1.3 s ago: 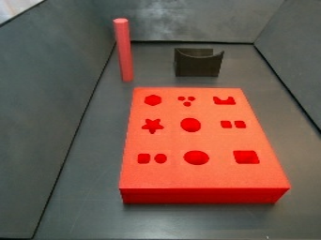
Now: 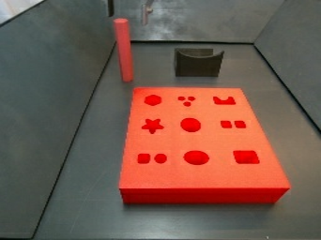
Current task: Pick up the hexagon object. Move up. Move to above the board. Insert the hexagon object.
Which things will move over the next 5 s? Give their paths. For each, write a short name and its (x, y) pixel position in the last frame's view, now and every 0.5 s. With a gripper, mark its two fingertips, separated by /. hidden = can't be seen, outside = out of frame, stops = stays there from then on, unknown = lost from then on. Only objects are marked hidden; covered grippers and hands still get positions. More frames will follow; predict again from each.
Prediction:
red hexagonal peg: (124, 51) (124, 51) (124, 51) (124, 51) (124, 51) (123, 49) (121, 44) (119, 39) (118, 30) (121, 14) (126, 1)
gripper: (145, 24)/(114, 18) (136, 32)/(107, 25) (137, 42)/(108, 34) (136, 43)/(107, 34) (136, 43)/(107, 35) (128, 41)/(115, 37) (128, 39)/(115, 35) (126, 39)/(113, 36) (123, 17)/(110, 14) outside outside

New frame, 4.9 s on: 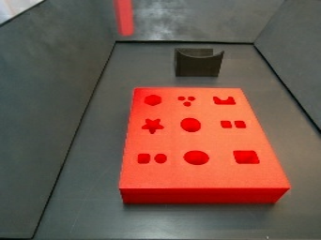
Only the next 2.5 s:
red hexagonal peg: (123, 1) (137, 0) (149, 6) (160, 29) (164, 51) (155, 56)
gripper: outside outside outside (181, 5)/(155, 4) (178, 43)/(155, 42) (169, 43)/(147, 42)

